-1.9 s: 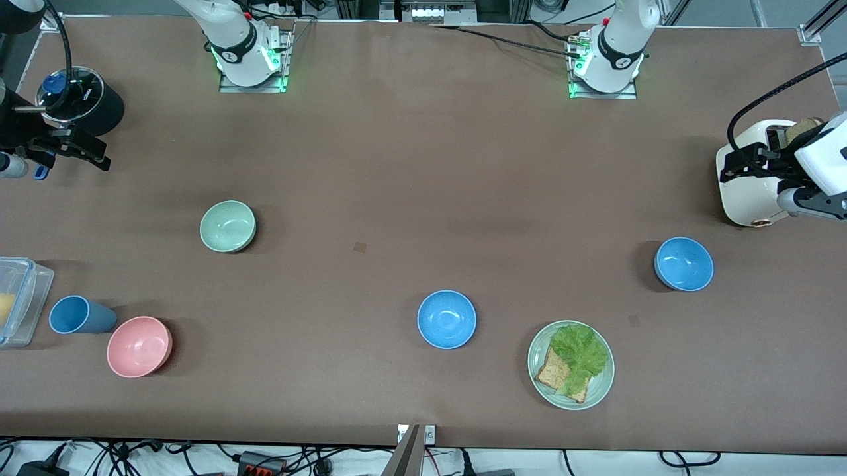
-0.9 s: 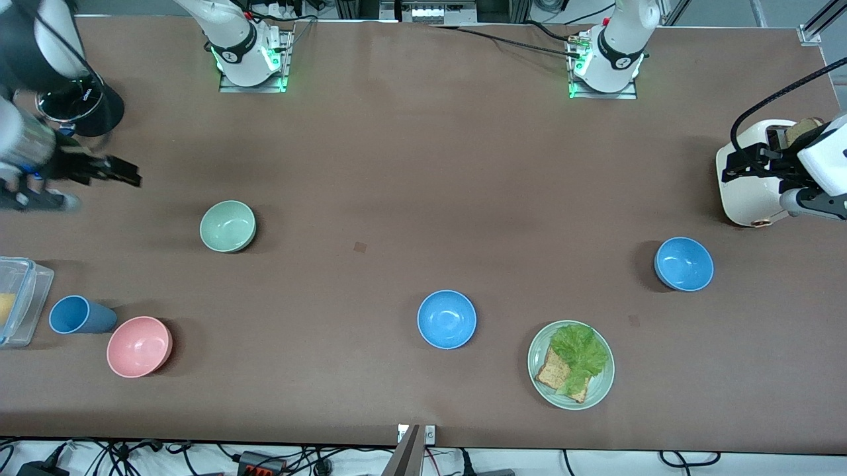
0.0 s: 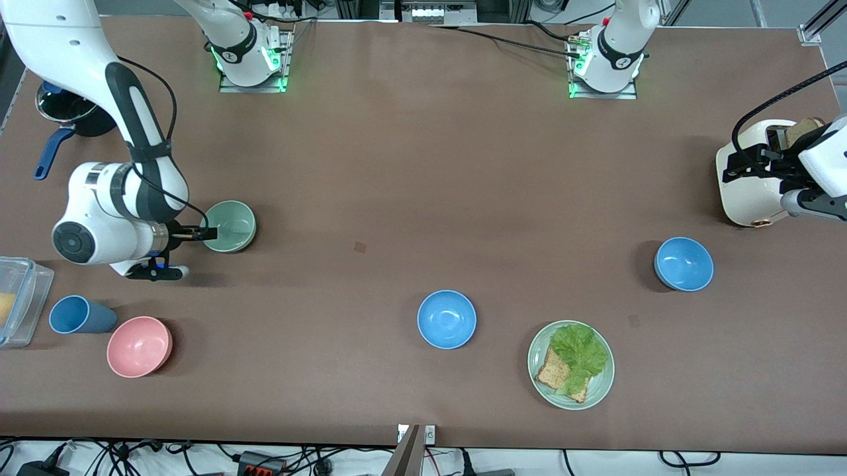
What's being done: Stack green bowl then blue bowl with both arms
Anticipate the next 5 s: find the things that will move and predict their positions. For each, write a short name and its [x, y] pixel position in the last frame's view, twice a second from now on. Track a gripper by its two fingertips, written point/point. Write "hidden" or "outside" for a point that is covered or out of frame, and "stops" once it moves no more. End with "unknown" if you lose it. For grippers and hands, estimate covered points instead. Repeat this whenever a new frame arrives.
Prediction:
green bowl: [228, 226] [228, 226] [281, 220] [342, 211] [420, 193] [443, 190] stops
blue bowl: [684, 264] [684, 264] [684, 264] [684, 264] [684, 264] [684, 264] [684, 264] [684, 264] [684, 264] [679, 259] [671, 251]
robot's left gripper: [726, 178]/[779, 188] [726, 178]/[778, 189] [725, 178]/[778, 189] [725, 178]/[778, 189] [731, 180]/[782, 194] [741, 214]/[785, 230] [739, 249]/[776, 264] [707, 256]/[742, 262] [698, 258]/[732, 262] [692, 261]/[716, 264] [700, 262]/[702, 263]
robot's right gripper: [179, 231]/[213, 231] [200, 228]/[210, 229] [225, 223]/[226, 223] [316, 213]/[318, 213] [400, 192]/[401, 192] [416, 190]/[421, 190] [366, 209]/[399, 213] [216, 245]/[258, 254] [142, 248]/[184, 259] [43, 238]/[90, 246] [27, 213]/[80, 218]

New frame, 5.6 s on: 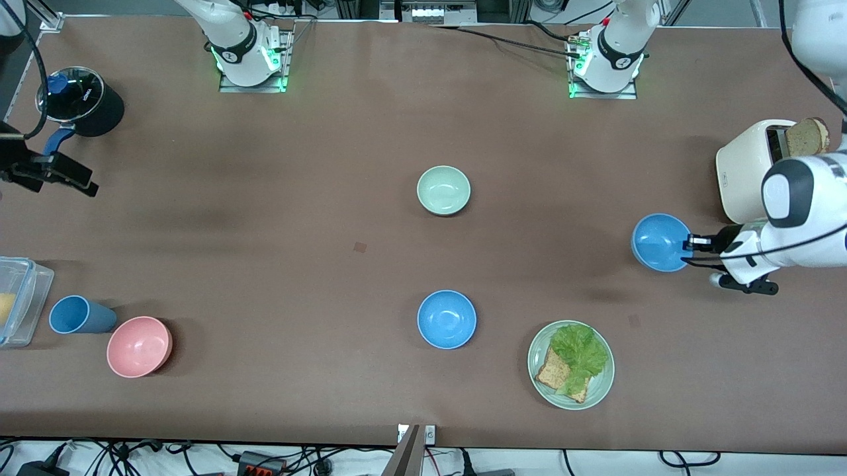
blue bowl: [662, 242] [597, 208] [535, 180] [492, 179] [450, 179] [431, 184] [439, 186] stops
robot's left gripper: [686, 246]/[688, 246] [635, 212]/[637, 212] [564, 177]/[566, 177] [498, 157]/[500, 157] [465, 169]/[467, 168] [460, 182]/[461, 181] [467, 182]/[468, 182] [468, 180]/[471, 179] [463, 187]/[484, 185] [496, 195]/[522, 191] [537, 208]/[576, 209]

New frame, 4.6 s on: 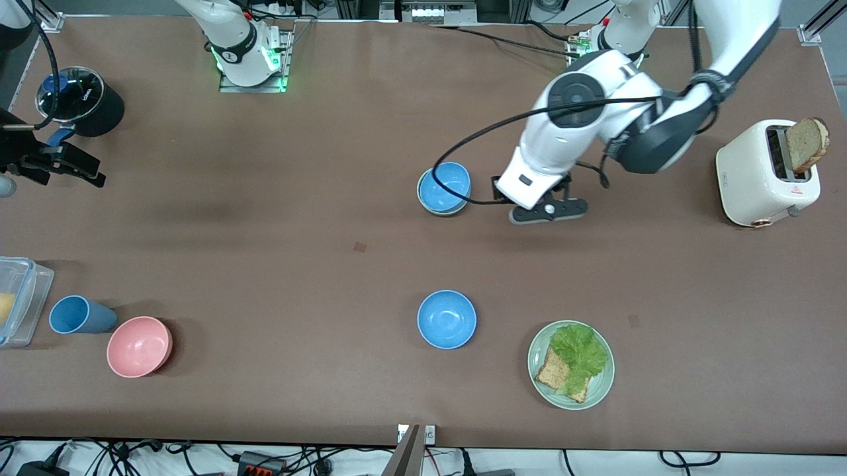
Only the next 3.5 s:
robot's left gripper: [505, 199]/[535, 195] [548, 209]/[594, 213] [623, 226]/[671, 235] [669, 236]/[720, 253] [652, 231]/[701, 243] [710, 225]/[761, 226] [701, 208]/[753, 206] [693, 207]/[744, 206]

